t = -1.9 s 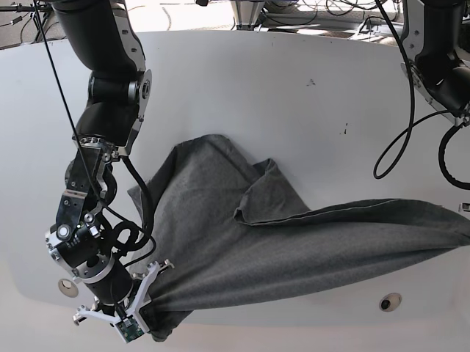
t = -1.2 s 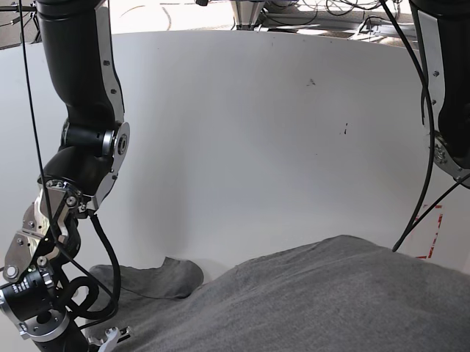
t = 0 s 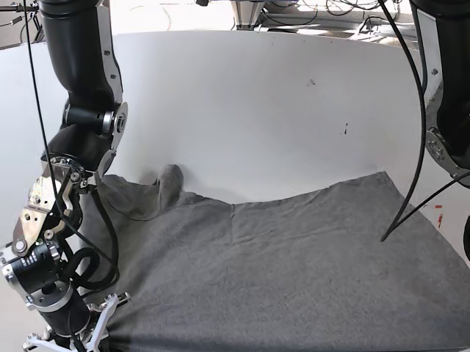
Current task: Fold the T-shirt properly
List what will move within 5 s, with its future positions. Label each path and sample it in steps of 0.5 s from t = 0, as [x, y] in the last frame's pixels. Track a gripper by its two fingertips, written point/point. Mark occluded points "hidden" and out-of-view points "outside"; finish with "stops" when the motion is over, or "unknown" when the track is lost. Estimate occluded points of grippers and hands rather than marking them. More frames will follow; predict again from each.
grey T-shirt: [283, 275] [280, 291] [281, 303] [279, 275] [272, 222] [268, 185] [269, 171] [270, 159] [266, 154] [262, 145] [261, 142]
robot's left gripper: outside outside outside outside outside outside [465, 120]/[464, 120] [461, 113]/[460, 113] [460, 120]/[459, 119] [457, 112]/[457, 111] [458, 112]/[457, 111]
robot's right gripper: outside outside outside [106, 311]/[104, 312] [123, 233]/[122, 234] [136, 177]/[134, 178] [148, 138]/[147, 139] [150, 110]/[149, 111] [136, 97]/[135, 98] [133, 78]/[131, 79] [139, 72]/[119, 80]

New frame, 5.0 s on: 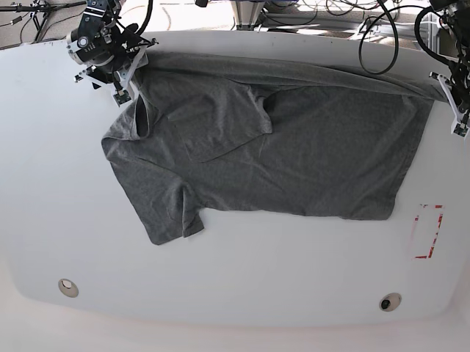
robot's left gripper: [458, 112]/[457, 111] outside/[446, 106] outside/[456, 142] outside/[457, 183] outside/[443, 196] [467, 200]/[440, 195] [467, 197]/[440, 191] [466, 195]/[439, 189] [466, 195]/[439, 189] [466, 195]/[439, 188] [459, 194]/[432, 190]
robot's right gripper: [139, 72]/[119, 80] [148, 75]/[126, 83] [146, 78]/[127, 85] [127, 126]/[108, 133] [120, 161]/[101, 166] [135, 186]/[118, 189] [126, 196]/[108, 198] [117, 193]/[90, 191] [135, 194]/[108, 192] [152, 196]/[125, 194] [142, 193]/[137, 193]

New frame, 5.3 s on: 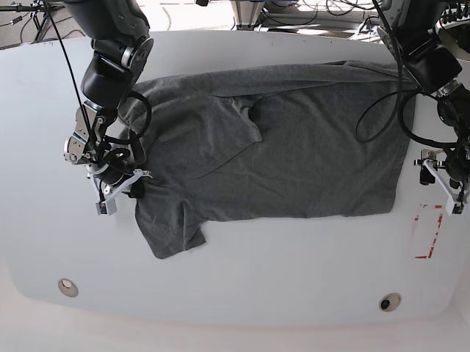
grey T-shirt: [266, 148] [266, 148] [266, 148] [266, 148] [266, 148] [266, 146] [268, 143] [276, 163] [287, 231] [292, 301] [288, 320]
robot's left gripper: [449, 192]/[424, 188] [431, 199]/[401, 198] [405, 197]/[378, 198] [384, 204]/[362, 204] [371, 200]/[370, 200] [372, 200]/[370, 200] [395, 198]/[393, 198] [414, 230]/[413, 229] [439, 296]/[437, 296] outside outside
robot's right gripper: [140, 193]/[139, 193] [140, 193]/[140, 193] [141, 193]/[140, 193] [141, 193]/[140, 193] [141, 193]/[140, 193] [142, 192]/[141, 192] [139, 192]/[138, 192] [122, 216]/[121, 216] [108, 282]/[107, 282] outside outside

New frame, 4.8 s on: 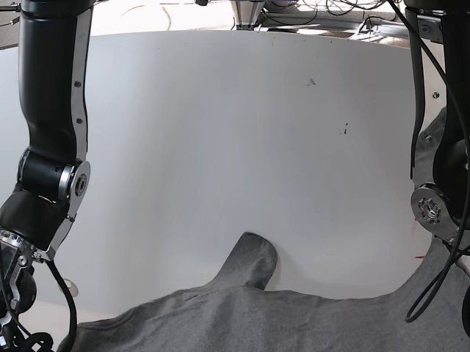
grey T-shirt: [290, 323] [284, 315] [274, 306] [272, 306] [272, 309] [272, 311] [270, 313] [266, 305] [261, 286] [246, 211] [286, 166]
robot's left gripper: outside outside outside outside outside outside outside outside [445, 329]/[443, 328] [430, 208]/[429, 207] [436, 118]/[435, 118]
robot's right gripper: outside outside outside outside outside outside outside outside [26, 315]/[26, 316] [59, 208]/[58, 208] [65, 135]/[65, 135]

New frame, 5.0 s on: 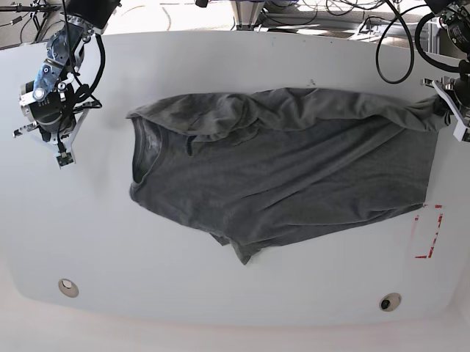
grey T-shirt: [286, 166] [305, 149] [305, 149] [305, 149] [305, 149] [305, 149] [305, 149] [299, 144] [279, 134] [267, 131] [266, 132]
robot's left gripper: [436, 118]/[435, 118] [431, 101]/[429, 100] [435, 103]/[433, 103] [437, 107]/[436, 107] [437, 108]/[436, 107] [437, 108]/[436, 108] [437, 108]/[436, 108] [432, 112]/[431, 111] [406, 118]/[405, 118] [407, 107]/[406, 107] [411, 106]/[409, 104]
robot's right gripper: [65, 135]/[65, 135] [85, 115]/[85, 116] [131, 118]/[113, 122] [180, 115]/[142, 123] [189, 96]/[153, 103] [190, 96]/[156, 102] [179, 95]/[163, 97] [159, 95]/[157, 95] [114, 93]/[112, 94] [104, 96]/[102, 97] [105, 99]/[98, 100]

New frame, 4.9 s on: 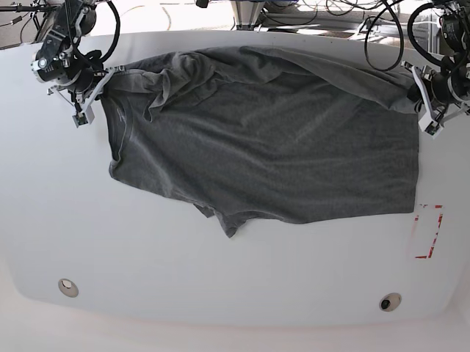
robot's left gripper: [411, 105]/[409, 104] [422, 113]/[397, 96] [430, 147]/[404, 131] [449, 196]/[421, 182] [469, 207]/[441, 202] [454, 201]/[431, 202] [436, 198]/[415, 202] [424, 191]/[404, 196] [407, 195]/[387, 199] [390, 194]/[390, 194] [390, 192]/[389, 192]
robot's right gripper: [104, 97]/[101, 98] [114, 112]/[78, 121] [116, 164]/[84, 167] [133, 176]/[104, 177] [147, 178]/[122, 178] [135, 176]/[134, 176] [135, 176]/[134, 176] [136, 176]/[135, 176] [136, 176]/[135, 176] [135, 176]/[134, 176] [126, 183]/[124, 183]

